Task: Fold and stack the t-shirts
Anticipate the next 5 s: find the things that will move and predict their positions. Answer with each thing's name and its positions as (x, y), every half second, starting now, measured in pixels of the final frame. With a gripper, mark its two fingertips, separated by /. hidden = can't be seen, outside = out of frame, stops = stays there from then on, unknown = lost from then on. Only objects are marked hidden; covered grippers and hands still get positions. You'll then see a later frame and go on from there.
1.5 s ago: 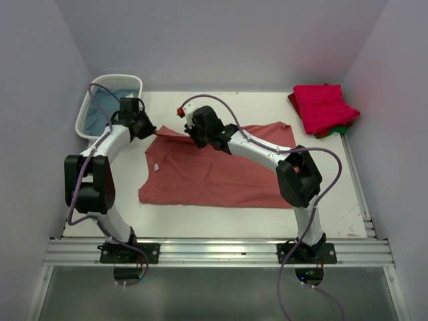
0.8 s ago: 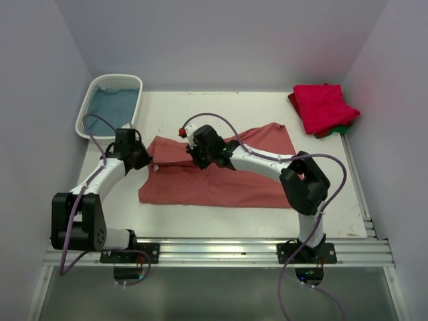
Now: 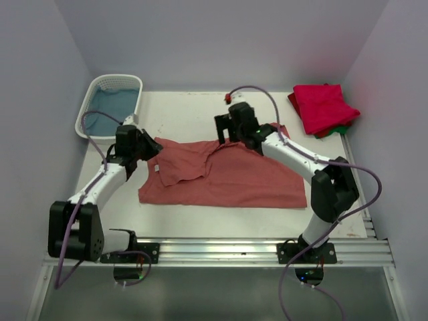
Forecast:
robot's left gripper: (161, 148)/(162, 147) (182, 158)/(182, 158) (177, 164)/(177, 164) (177, 164)/(177, 164) (177, 164)/(177, 164) (175, 164)/(175, 164) (174, 164)/(174, 164) (174, 164)/(174, 164) (174, 164)/(174, 164) (166, 159)/(166, 159) (164, 156)/(164, 156)
robot's right gripper: (222, 135)/(244, 129) (269, 107)/(291, 111) (273, 120)/(288, 125) (271, 120)/(283, 123) (271, 126)/(282, 130) (275, 127)/(280, 128) (276, 122)/(279, 123) (275, 122)/(280, 124) (276, 127)/(277, 127) (282, 121)/(283, 121) (290, 135)/(290, 135)

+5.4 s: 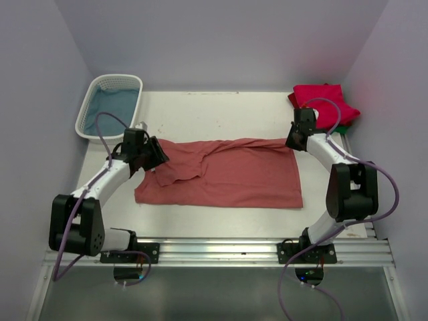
robot's left gripper: (159, 164)/(168, 159) (157, 186)/(165, 182) (159, 183)/(166, 180) (163, 181)/(163, 181) (158, 130)/(158, 130) (142, 118)/(142, 118) (138, 117)/(138, 117) (136, 128)/(136, 128) (137, 154)/(137, 154) (138, 163)/(138, 163) (127, 171)/(147, 160)
robot's right gripper: (291, 145)/(292, 146) (290, 144)/(290, 144) (290, 145)/(290, 145) (290, 145)/(290, 145) (288, 142)/(288, 142) (295, 136)/(296, 136) (298, 135)/(298, 135) (300, 145)/(300, 145) (302, 159)/(302, 159) (298, 168)/(298, 168) (284, 169)/(307, 177)

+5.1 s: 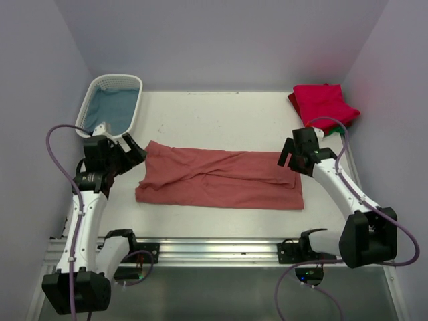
salmon pink t-shirt: (220, 178) (220, 178) (220, 177) (219, 172) (210, 166) (200, 170) (201, 180) (207, 187) stops
robot's left gripper: (126, 165)/(146, 154) (155, 155)/(155, 155) (165, 167)/(165, 167) (168, 157)/(168, 157) (179, 127)/(179, 127) (190, 116)/(190, 116) (201, 117)/(201, 117) (187, 74)/(190, 73) (179, 141)/(179, 141) (180, 151)/(180, 151) (180, 155)/(180, 155)
robot's right gripper: (284, 163)/(307, 171) (278, 160)/(278, 160) (276, 163)/(276, 163) (274, 161)/(274, 161) (246, 184)/(246, 184) (226, 209)/(226, 209) (221, 230)/(222, 230) (208, 184)/(229, 179) (208, 118)/(208, 118) (196, 131)/(206, 130) (189, 139)/(196, 136)

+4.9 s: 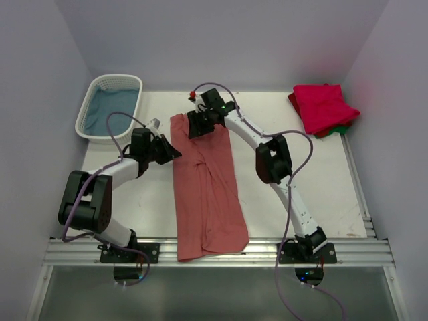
salmon pink t-shirt: (207, 187) (207, 187) (207, 186) (209, 183) (209, 177) stops
robot's left gripper: (181, 154)/(181, 154) (181, 158)/(181, 158) (181, 157)/(181, 157) (183, 144)/(183, 144) (194, 138)/(195, 138) (203, 136)/(205, 130) (208, 131)/(208, 123) (208, 124)/(207, 119) (209, 117)/(209, 117) (199, 113)/(199, 113) (192, 109)/(192, 108)
robot's right gripper: (190, 137)/(197, 135) (191, 142)/(199, 138) (197, 139)/(197, 139) (206, 134)/(206, 134) (209, 121)/(209, 121) (210, 123)/(210, 123) (211, 122)/(211, 122) (212, 122)/(212, 122) (213, 121)/(213, 122) (217, 115)/(213, 127) (214, 121)/(220, 130)

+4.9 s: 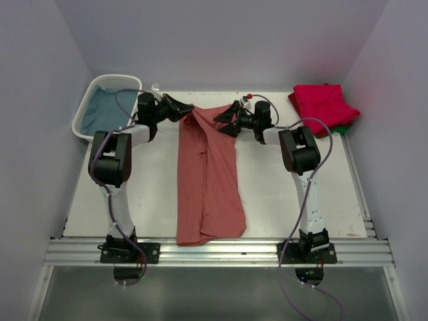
salmon pink t-shirt: (209, 176) (210, 176) (211, 175) (211, 175) (211, 176) (212, 179) (216, 185) stops
robot's left gripper: (193, 108)/(193, 108) (185, 123)/(187, 120) (175, 132)/(184, 126) (181, 119)/(185, 118) (186, 123)/(186, 123) (194, 115)/(194, 115) (183, 128)/(188, 126) (185, 130)/(190, 129) (189, 128)/(192, 127) (191, 125)/(191, 125) (191, 101)/(192, 101)
robot's right gripper: (214, 120)/(218, 130) (217, 126)/(229, 132) (218, 126)/(230, 131) (218, 123)/(224, 122) (220, 198)/(221, 198) (222, 206)/(223, 206) (227, 212)/(228, 212) stops

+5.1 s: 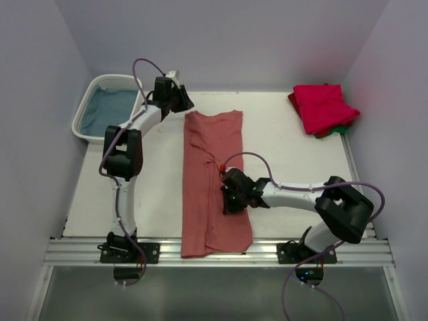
salmon pink t-shirt: (215, 185) (215, 185) (220, 185) (220, 185) (220, 185) (220, 185) (220, 185) (220, 184) (219, 180) (217, 171) (217, 165)
robot's left gripper: (188, 107)/(194, 106) (177, 119)/(193, 115) (177, 166)/(194, 165) (180, 212)/(194, 210) (177, 234)/(192, 231) (187, 256)/(201, 256) (190, 256)/(203, 256) (195, 255)/(196, 255) (201, 242)/(201, 242) (194, 219)/(194, 219) (195, 190)/(195, 190)
robot's right gripper: (225, 212)/(225, 212) (224, 212)/(226, 211) (224, 202)/(244, 196) (250, 217)/(267, 216) (254, 229)/(272, 230) (249, 231)/(265, 234) (250, 236)/(259, 238) (254, 239)/(254, 239) (251, 233)/(251, 233) (244, 210)/(244, 210) (243, 185)/(243, 185)

